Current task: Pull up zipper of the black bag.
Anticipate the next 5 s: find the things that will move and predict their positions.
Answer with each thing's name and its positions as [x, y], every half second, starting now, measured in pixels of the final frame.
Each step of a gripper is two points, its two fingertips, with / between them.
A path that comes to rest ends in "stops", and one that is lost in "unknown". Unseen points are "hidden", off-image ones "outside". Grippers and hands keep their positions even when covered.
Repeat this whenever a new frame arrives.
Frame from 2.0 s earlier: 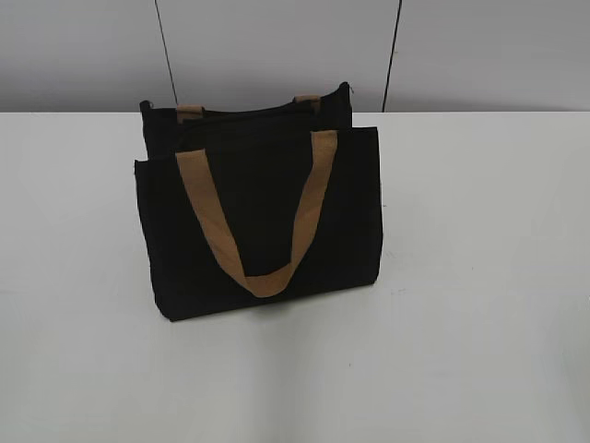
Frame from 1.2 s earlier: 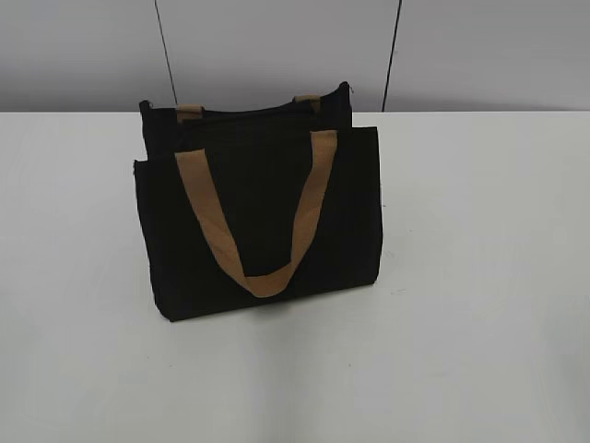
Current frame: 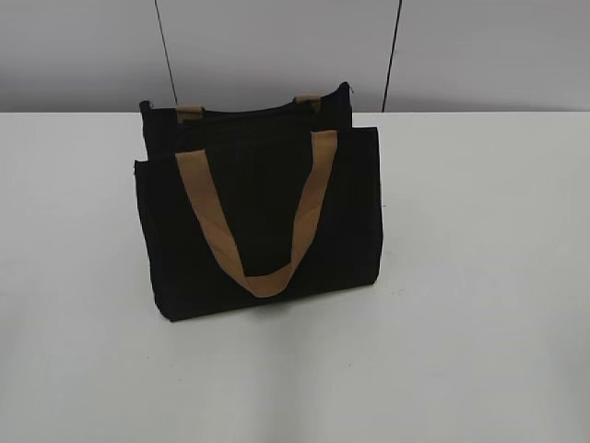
robot's left gripper: outside outside outside/[15, 104] [93, 206]/[126, 233] [149, 212]/[170, 243] [171, 210]/[190, 239] [181, 221]/[182, 222] [176, 203]/[177, 204] [151, 117]/[152, 119] [117, 70]/[118, 72] [111, 62]/[113, 64]

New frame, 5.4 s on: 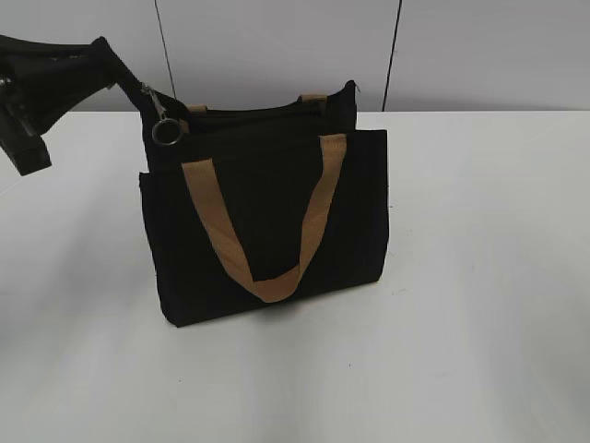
robot's left gripper: [110, 61]/[112, 62] [109, 60]/[111, 62] [109, 60]/[111, 62] [109, 60]/[111, 62] [109, 60]/[111, 62] [109, 60]/[111, 62] [109, 60]/[111, 62] [109, 60]/[111, 62] [96, 42]/[98, 44] [85, 35]/[87, 37] [77, 37]/[79, 39]
robot's right gripper: outside [450, 62]/[486, 34] [236, 108]/[267, 70] [156, 125]/[185, 89] [146, 146]/[172, 116] [151, 139]/[165, 124] [160, 129]/[160, 129] [188, 124]/[188, 124] [236, 102]/[236, 102] [258, 115]/[258, 115] [294, 86]/[294, 86]

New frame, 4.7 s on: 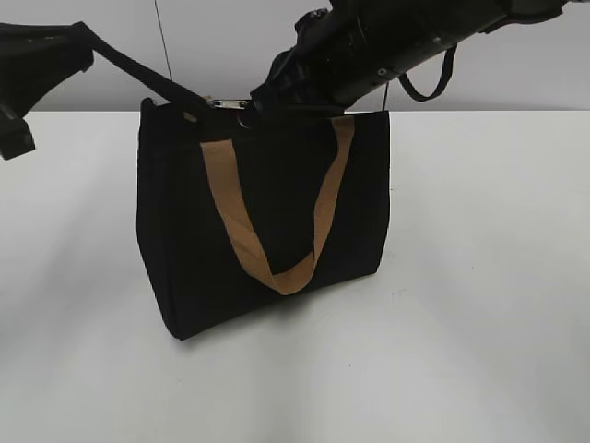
black tote bag with tan handles: [257, 206] [255, 204] [253, 206] [249, 212] [249, 214] [249, 219] stops
robot's left gripper: [83, 40]/[85, 42] [77, 37]/[79, 39] [77, 38]/[79, 40] [78, 39]/[80, 41] [63, 21]/[74, 29] outside/[63, 11] outside/[21, 36] outside/[24, 112] outside/[44, 169] outside/[34, 182] outside
robot's right gripper: [261, 115]/[261, 115] [324, 72]/[324, 72] [356, 68]/[356, 68] [336, 64]/[372, 58] [333, 64]/[374, 57] [333, 63]/[375, 56] [336, 59]/[378, 52] [402, 58]/[445, 56] [561, 129]/outside outside outside

